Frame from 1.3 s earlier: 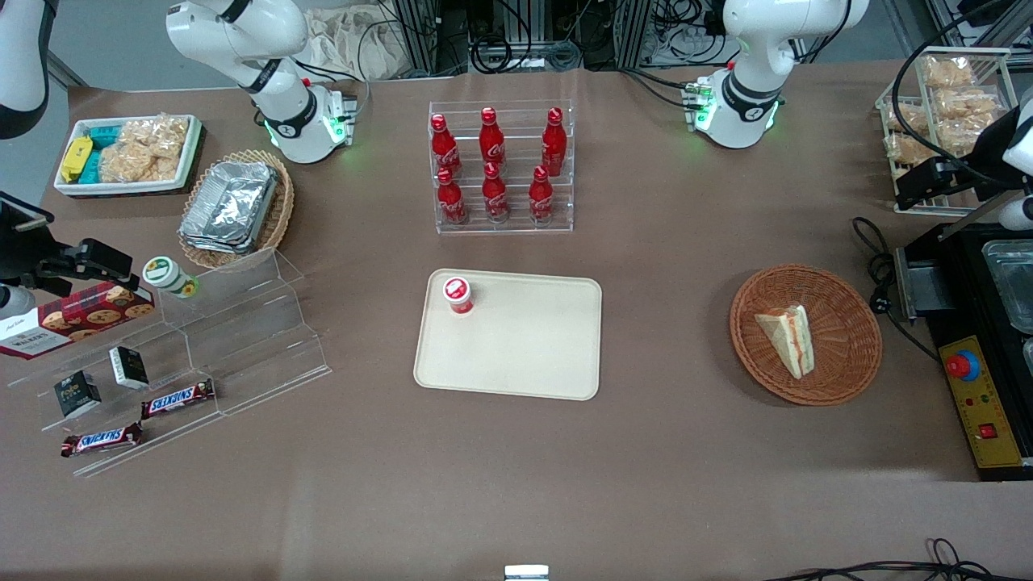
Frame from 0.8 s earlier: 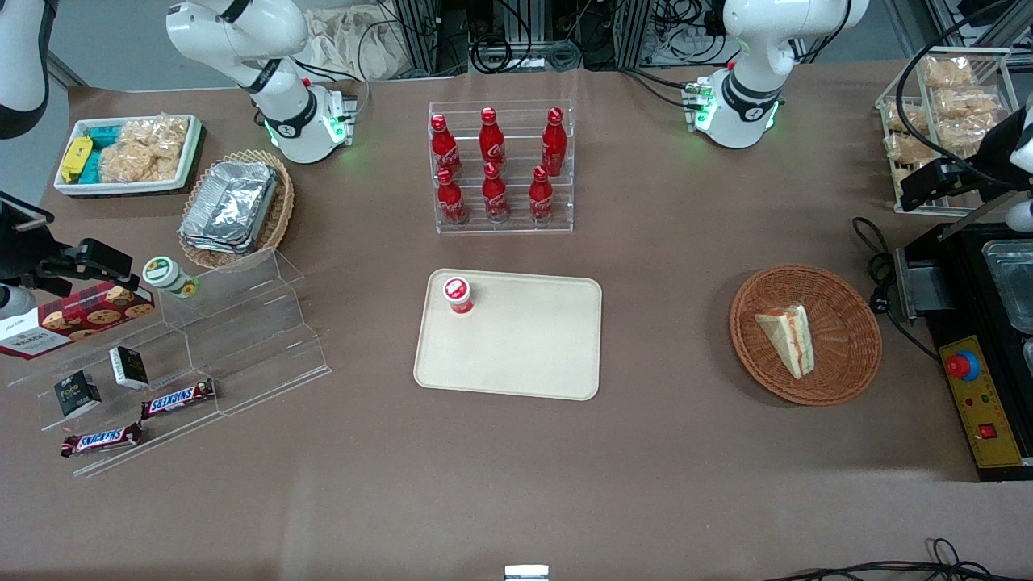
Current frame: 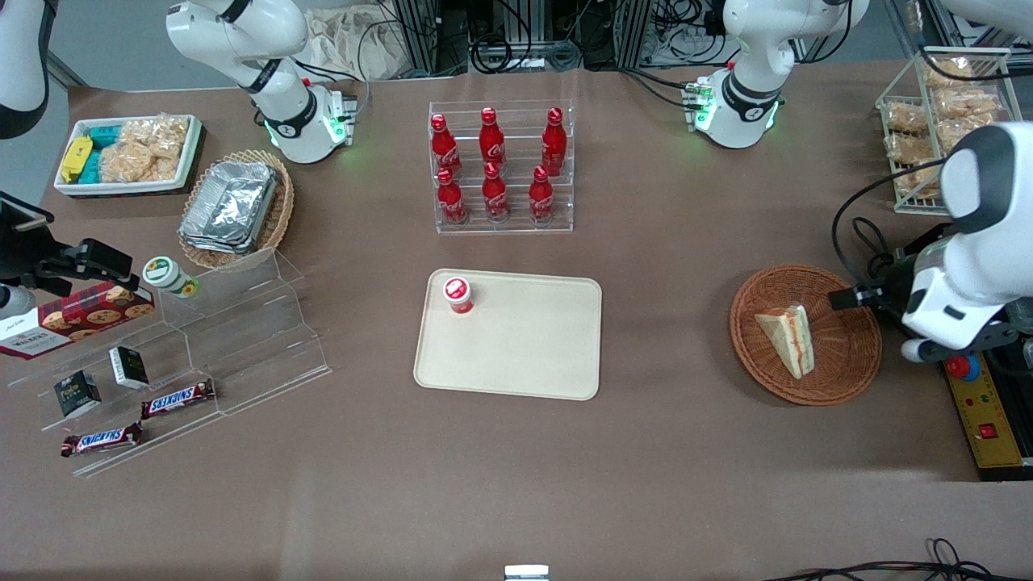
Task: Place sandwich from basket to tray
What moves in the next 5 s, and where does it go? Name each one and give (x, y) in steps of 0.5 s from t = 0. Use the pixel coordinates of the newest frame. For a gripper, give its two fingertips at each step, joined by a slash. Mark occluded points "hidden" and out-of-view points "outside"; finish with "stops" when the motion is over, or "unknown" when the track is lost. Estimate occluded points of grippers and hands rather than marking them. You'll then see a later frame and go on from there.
wrapped triangular sandwich: (788, 339) (788, 339) (788, 339) (792, 342) (813, 325) (798, 276) (713, 263) (652, 271) hidden hidden hidden
gripper: (836, 308)/(889, 294) (797, 329)/(841, 315) (778, 340)/(818, 327) (785, 340)/(802, 334) (815, 330)/(822, 327) (819, 266)/(828, 264) (696, 219)/(706, 217) (605, 285)/(613, 283) (577, 333)/(584, 330) (571, 341)/(577, 339) (560, 346)/(582, 338)

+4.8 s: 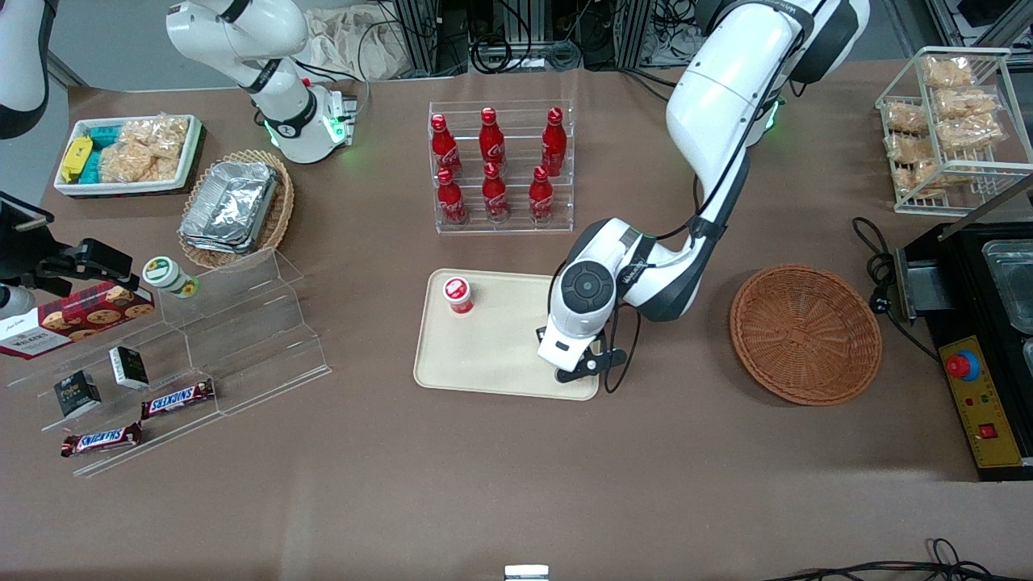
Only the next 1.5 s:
gripper: (566, 343)/(578, 339) (552, 351)/(591, 335) (614, 330)/(659, 300) (753, 306)/(805, 274)

